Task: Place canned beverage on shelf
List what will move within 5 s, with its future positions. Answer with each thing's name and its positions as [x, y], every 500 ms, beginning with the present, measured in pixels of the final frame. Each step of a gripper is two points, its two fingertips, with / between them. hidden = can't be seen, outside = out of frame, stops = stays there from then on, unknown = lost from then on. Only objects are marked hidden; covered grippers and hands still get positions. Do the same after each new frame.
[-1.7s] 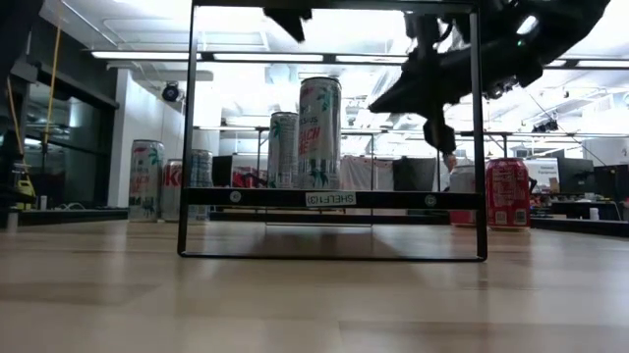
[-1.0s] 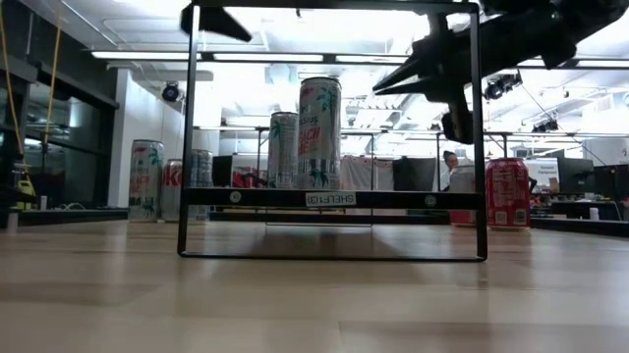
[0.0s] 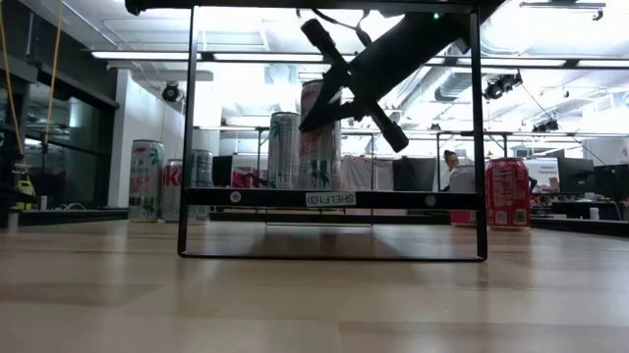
slim silver Celsius can: [320, 138] [324, 145] [328, 152] [329, 153] [329, 153] [329, 153] [329, 153] [325, 153] stops
robot's left gripper: [196, 7]/outside [201, 16]/outside [209, 26]/[220, 5] stops
robot's right gripper: [304, 132]/[304, 132] [313, 146]/[313, 146] [306, 143]/[306, 143] [362, 173]/[362, 173] [354, 166]/[354, 166] [344, 158]/[344, 158] [352, 156]/[352, 156] [344, 151]/[344, 151] [338, 148]/[338, 148] [330, 174]/[330, 174] [324, 163]/[324, 163]

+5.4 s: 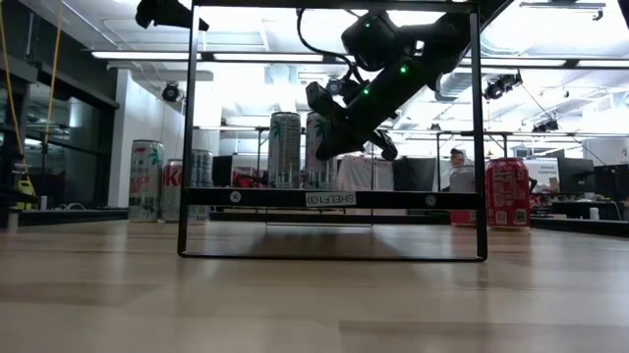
robot's left gripper: [209, 28]/[221, 7] [208, 29]/[221, 8] [208, 29]/[221, 8] [208, 28]/[221, 8] [208, 25]/[220, 5] [207, 20]/outside [213, 20]/outside [211, 22]/outside [212, 20]/outside [216, 2]/outside [197, 52]/[217, 36]
robot's right gripper: [318, 156]/[318, 156] [325, 157]/[325, 157] [331, 156]/[331, 156] [327, 149]/[327, 149] [341, 128]/[341, 128] [364, 2]/[364, 2] outside outside outside/[370, 7] outside outside/[368, 0]

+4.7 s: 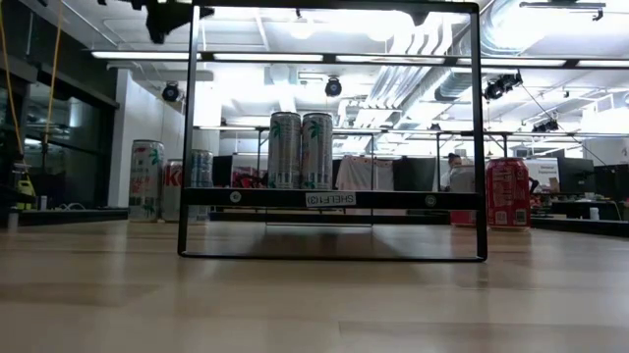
slim silver Celsius can: [145, 181] [145, 181] [145, 181] [145, 181] [145, 181] [140, 169] [147, 133] [196, 83] [257, 64] [290, 100] [300, 127]
robot's left gripper: [215, 12]/outside [154, 89]/[179, 90] [129, 109]/[159, 115] [127, 141]/[160, 144] [131, 151]/[163, 153] [137, 151]/[154, 152] [124, 100]/[141, 99] [164, 70]/[177, 62] [249, 34]/[255, 18] [295, 63]/[297, 56] [308, 92]/[315, 85]
robot's right gripper: outside outside/[369, 2] outside/[371, 8] outside/[371, 10] outside/[373, 14] stops

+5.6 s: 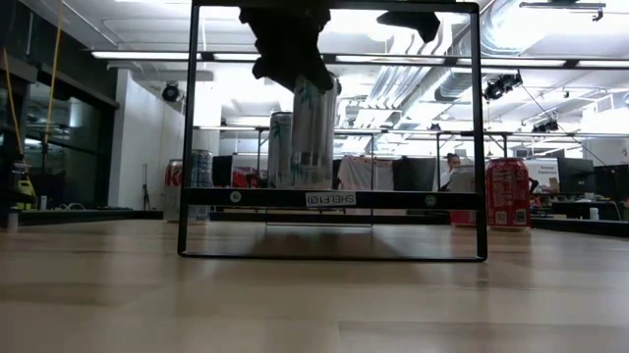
slim silver Celsius can: [313, 133] [323, 136] [323, 136] [320, 138] [319, 138] [319, 138] [319, 138] [322, 142] [329, 148] [339, 151] [346, 153]
robot's left gripper: [309, 100]/[318, 93] [314, 109]/[327, 100] [314, 109]/[326, 101] [315, 96]/[332, 81] [280, 28]/outside [230, 28]/outside [230, 21]/outside [230, 22]/outside stops
robot's right gripper: outside/[376, 20] outside/[376, 20] outside/[376, 20] outside/[376, 20] outside/[369, 34] [346, 75]/[348, 78] [304, 111]/[304, 111] [310, 117]/[310, 117] [322, 127]/[322, 127] [321, 133]/[321, 133] [328, 137]/[328, 137]

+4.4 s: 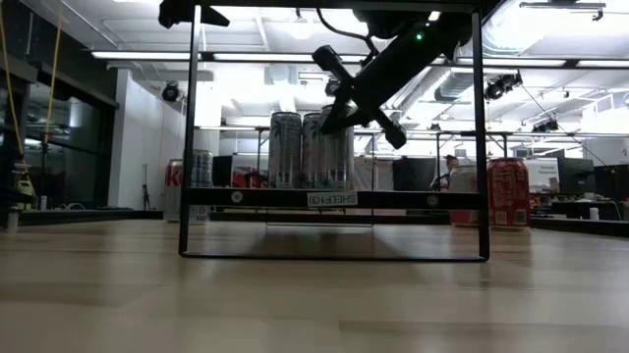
robot's left gripper: [229, 24]/outside [229, 24]/outside [229, 24]/outside [229, 25]/outside [231, 28]/outside [236, 11]/outside [246, 11]/outside [244, 10]/outside [244, 10]/outside [242, 15]/outside [239, 17]/outside
robot's right gripper: [321, 132]/[321, 132] [328, 136]/[328, 136] [328, 141]/[328, 141] [355, 139]/[355, 139] [355, 138]/[355, 138] [374, 96]/[374, 96] [408, 9]/[408, 9] [412, 23]/[412, 25] [467, 101]/[496, 110] [491, 141]/[531, 137] [487, 165]/[525, 159]

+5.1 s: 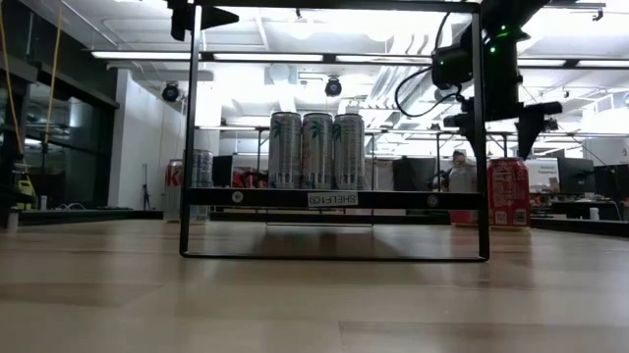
red Coca-Cola can: [507, 194] [504, 194] [461, 178] [417, 162] [374, 146] [365, 149] stops
robot's left gripper: [239, 18]/outside [239, 18]/outside [241, 12]/outside [234, 20]/outside [234, 20]/outside [234, 21]/outside [234, 22]/outside [235, 24]/outside [242, 11]/outside [242, 11]/outside [245, 3]/outside
robot's right gripper: [482, 168]/[519, 163] [481, 185]/[515, 178] [468, 172]/[494, 171] [392, 30]/[397, 58] [364, 132]/[369, 134] [352, 137]/[358, 138] [363, 123]/[365, 126] [423, 103]/[424, 111] [414, 73]/[413, 88] [408, 76]/[408, 77] [392, 56]/[392, 56]

